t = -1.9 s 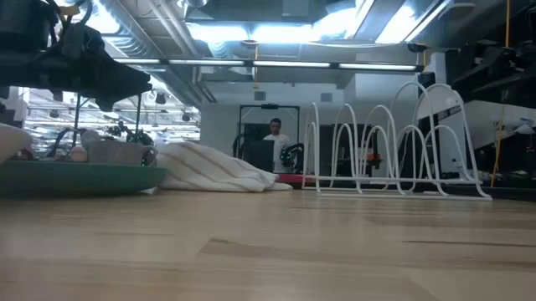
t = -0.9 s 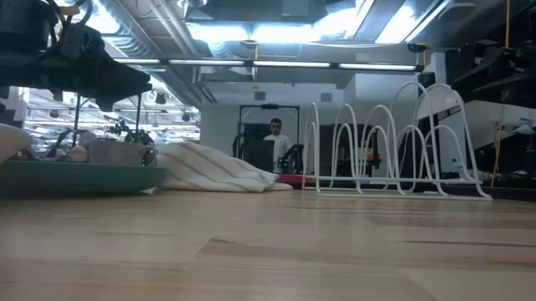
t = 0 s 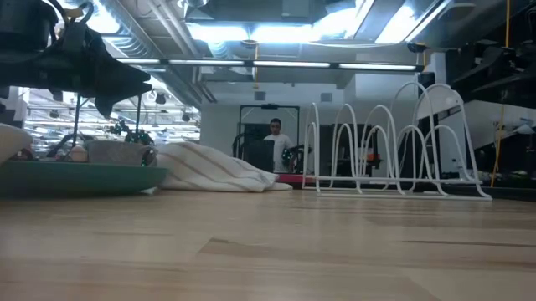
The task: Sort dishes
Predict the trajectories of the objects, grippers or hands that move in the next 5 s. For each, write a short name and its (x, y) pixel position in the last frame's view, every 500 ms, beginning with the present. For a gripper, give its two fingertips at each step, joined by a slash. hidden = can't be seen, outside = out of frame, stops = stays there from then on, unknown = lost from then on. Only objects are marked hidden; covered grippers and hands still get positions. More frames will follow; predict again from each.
robot's left gripper: (151, 91)/(150, 82) (150, 80)/(148, 69) (134, 21)/(124, 6) (147, 29)/(137, 12) (111, 68)/(95, 48) (119, 121)/(110, 112) (89, 160)/(79, 157) (70, 176)/(61, 174) (71, 179)/(68, 180) stops
robot's right gripper: (474, 93)/(457, 84) (470, 93)/(454, 84) (463, 49)/(449, 47) (461, 7)/(449, 12) (461, 5)/(449, 11) (460, 7)/(448, 14) (450, 34)/(438, 35) (439, 62)/(429, 62) (427, 48)/(418, 51) (407, 66)/(399, 65) (359, 76)/(355, 70)

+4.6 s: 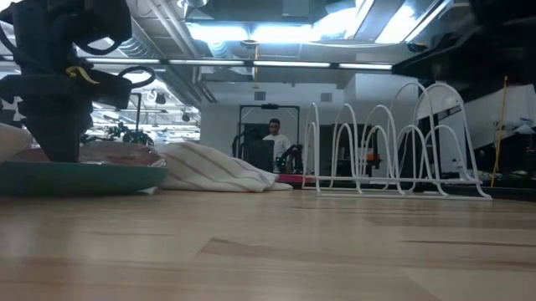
green plate: (74, 178) (74, 178) (74, 178) (80, 177) (93, 177) (99, 177) (102, 177) (104, 177) stops
robot's left gripper: (70, 179)/(70, 179) (72, 179)/(71, 179) (60, 179)/(49, 182) (48, 177)/(38, 181) (75, 170)/(72, 173) (77, 171)/(77, 171) (89, 170)/(89, 170) (104, 168)/(104, 168) (105, 168)/(105, 168) (105, 168)/(105, 168) (100, 170)/(99, 171)
robot's right gripper: (397, 72)/(390, 70) (353, 69)/(350, 63) (342, 41)/(337, 37) (342, 40)/(337, 36) (342, 40)/(337, 36) (334, 53)/(331, 45) (276, 94)/(274, 81) (186, 119)/(185, 103) (169, 144)/(166, 128) (178, 149)/(174, 134) (164, 144)/(159, 129)

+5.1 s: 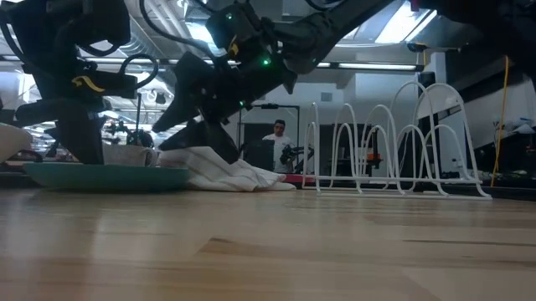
red patterned plate: hidden hidden hidden (113, 166) (124, 158) (130, 152) (135, 150) (137, 149) (137, 148) (138, 147) (146, 144)
green plate: (106, 177) (106, 177) (107, 177) (109, 177) (116, 178) (120, 178) (123, 178) (124, 178) (124, 178) (126, 178) (133, 179)
robot's left gripper: (101, 169)/(99, 171) (90, 179)/(85, 184) (92, 178)/(91, 180) (109, 168)/(109, 168) (130, 148)/(130, 148) (138, 140)/(138, 140) (144, 137)/(144, 137) (142, 137)/(140, 140) (127, 148)/(118, 154) (129, 158)/(124, 163) (136, 150)/(134, 152)
robot's right gripper: (162, 144)/(157, 128) (162, 144)/(158, 128) (162, 144)/(158, 128) (162, 144)/(158, 128) (162, 145)/(157, 129) (169, 163)/(166, 147) (170, 156)/(169, 154) (163, 155)/(163, 154) (161, 144)/(161, 143) (165, 146)/(165, 145) (167, 142)/(165, 132)

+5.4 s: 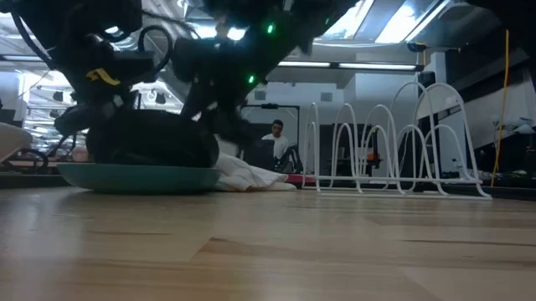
red patterned plate: (152, 141) (164, 112) (194, 75) (244, 36) (293, 32) (332, 54) (336, 84) (335, 90) (336, 91) (337, 91) (341, 87)
robot's left gripper: (140, 144)/(139, 146) (160, 100)/(160, 100) (184, 45)/(184, 45) outside outside (324, 32)/(325, 30) (327, 58)/(328, 56) (326, 58)/(327, 56) (328, 58)/(329, 56) stops
robot's right gripper: (190, 132)/(185, 114) (220, 73)/(214, 56) (278, 9)/outside outside outside outside (398, 7)/outside (415, 68)/(418, 56) (426, 83)/(435, 74) (427, 106)/(434, 99) (422, 108)/(425, 106)

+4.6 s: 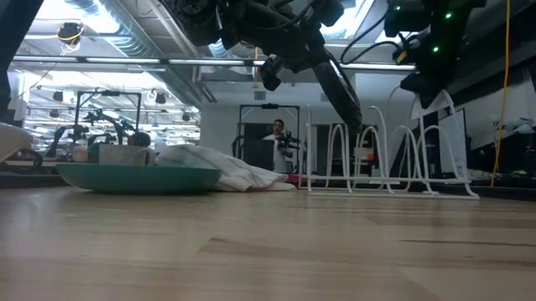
red patterned plate: (337, 91) (341, 88) (332, 93) (322, 96) (321, 104) (326, 114) (331, 123) (333, 131) (338, 139) stops
white wire dish rack: (386, 147) (385, 147) (379, 146) (371, 146) (366, 145) stops
robot's left gripper: (328, 57)/(330, 56) (330, 56)/(331, 55) (315, 60)/(316, 58) (309, 74)/(310, 73) (308, 79)/(309, 78) (326, 72)/(328, 71) (332, 104)/(333, 104) (333, 109)/(336, 108) (337, 114)/(344, 111) (338, 108)/(345, 106) (347, 88)/(353, 85)
robot's right gripper: (427, 108)/(432, 103) (422, 108)/(424, 106) (422, 110)/(424, 109) (414, 111)/(417, 110) (406, 111)/(409, 111) stops

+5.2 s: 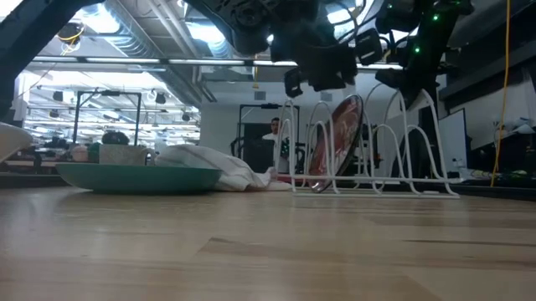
robot's left gripper: (347, 82)/(353, 79) outside outside (176, 15)/(177, 15) (170, 32)/(170, 33) (170, 32)/(169, 33) (152, 41)/(151, 41) (143, 111)/(139, 110) (144, 148)/(133, 148) (136, 184)/(125, 193) (142, 185)/(141, 186)
robot's right gripper: (405, 111)/(408, 110) (405, 111)/(408, 110) (406, 110)/(409, 110) (403, 111)/(407, 111) (403, 112)/(407, 111) (404, 100)/(413, 99) (398, 58)/(406, 60) (386, 18)/(389, 28) (387, 21)/(390, 30) (386, 21)/(389, 29) (386, 27)/(390, 33)

